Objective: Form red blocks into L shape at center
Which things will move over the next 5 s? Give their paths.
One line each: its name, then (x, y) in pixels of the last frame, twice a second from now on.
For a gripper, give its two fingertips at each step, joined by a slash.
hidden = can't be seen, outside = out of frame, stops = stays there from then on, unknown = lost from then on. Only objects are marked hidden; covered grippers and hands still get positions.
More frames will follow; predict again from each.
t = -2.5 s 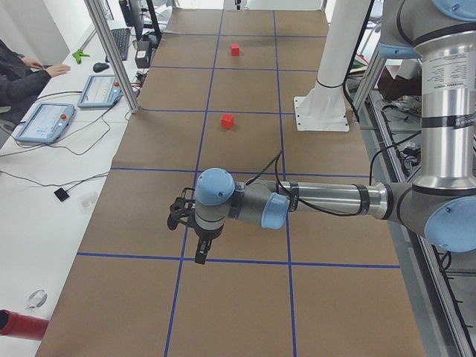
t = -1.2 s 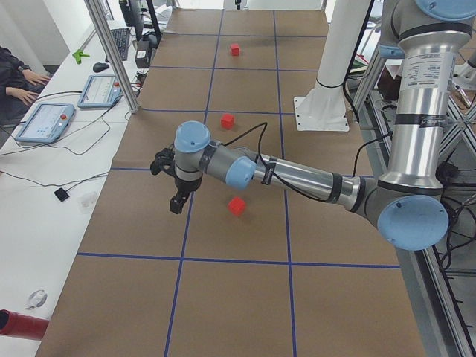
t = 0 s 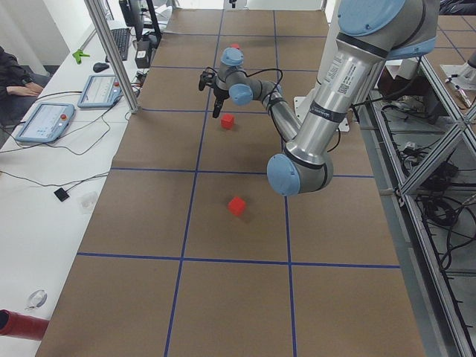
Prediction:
red block: (228, 121) (228, 121) (228, 121) (228, 121) (228, 121) (227, 121) (226, 115) (221, 107) (219, 107) stops
robot's left gripper: (215, 117)/(220, 103) (216, 118)/(220, 105) (220, 121)/(224, 109) (223, 125)/(228, 112) (225, 126)/(230, 114) (226, 124)/(230, 115) (226, 120)/(229, 112) (222, 111)/(223, 104) (214, 108)/(215, 102) stops

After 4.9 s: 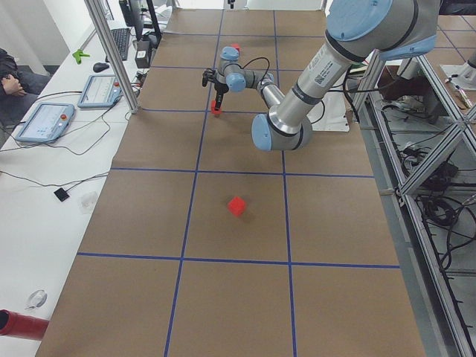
robot's left gripper: (216, 110)/(217, 104) (218, 111)/(219, 105) (219, 111)/(220, 104) (219, 111)/(221, 100) (211, 107)/(214, 95) (204, 125)/(207, 110) (204, 137)/(208, 122) (205, 140)/(208, 125) stops
robot's right gripper: (232, 8)/(229, 4) (232, 8)/(230, 4) (232, 8)/(230, 4) (232, 8)/(229, 4) (230, 9)/(227, 4) (230, 26)/(226, 20) (232, 43)/(228, 37) (236, 50)/(232, 44) (238, 52)/(234, 45) (239, 52)/(235, 46) (238, 52)/(236, 48)

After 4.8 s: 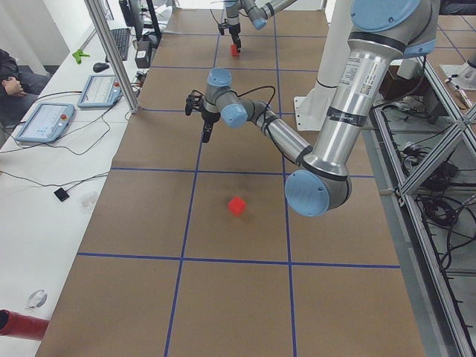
red block: (235, 50) (228, 49) (222, 51) (228, 70) (235, 90) (235, 102) (231, 107) stops
robot's left gripper: (204, 142)/(208, 126) (205, 143)/(208, 127) (199, 153)/(203, 138) (197, 178)/(201, 161) (198, 193)/(202, 175) stops
robot's right gripper: (239, 52)/(236, 47) (237, 51)/(235, 47) (225, 54)/(223, 50) (230, 74)/(228, 70) (239, 95)/(238, 90) (237, 109)/(238, 103) (233, 112)/(234, 105) stops

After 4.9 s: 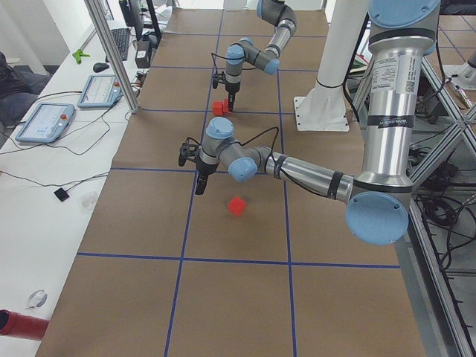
robot's left gripper: (197, 193)/(201, 175) (197, 193)/(201, 175) (197, 194)/(200, 175) (206, 202)/(206, 183) (220, 208)/(220, 189) (225, 208)/(230, 189) (225, 205)/(235, 189) (229, 205)/(240, 190) (231, 211)/(242, 195) (233, 215)/(244, 199) (235, 215)/(243, 203)
robot's right gripper: (230, 111)/(231, 104) (230, 112)/(231, 102) (228, 110)/(229, 100) (222, 93)/(224, 85) (215, 78)/(218, 71) (213, 72)/(215, 65) stops

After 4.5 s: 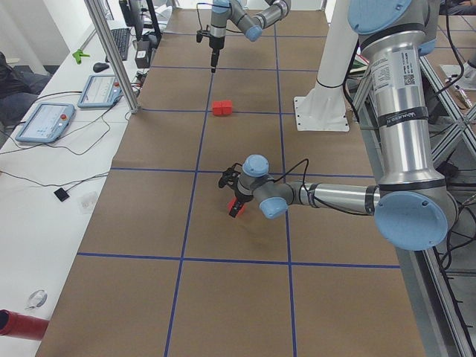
red block: (237, 206) (236, 201) (235, 195) (228, 185) (217, 170) (212, 156) (208, 143) (206, 136) (204, 131) (204, 126) (208, 119)
robot's left gripper: (233, 215)/(244, 200) (236, 214)/(243, 203) (240, 206)/(246, 196) (224, 187)/(230, 178) (214, 170)/(219, 161) (208, 156)/(210, 147) (211, 144)/(208, 136) (211, 138)/(203, 133) (213, 132)/(203, 128) (209, 128)/(199, 126) (212, 120)/(202, 120)
robot's right gripper: (213, 72)/(215, 65) (213, 72)/(215, 65) (213, 71)/(215, 64) (211, 69)/(213, 62) (210, 66)/(211, 59) (209, 65)/(211, 58) (209, 65)/(211, 58) (209, 64)/(210, 57) (210, 62)/(209, 54) (215, 61)/(212, 54) (215, 58)/(212, 52)

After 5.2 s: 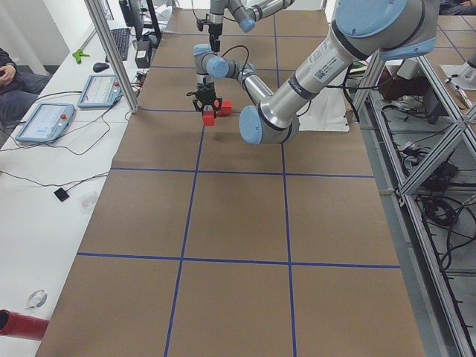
red block: (209, 118) (215, 115) (213, 115) (214, 114) stops

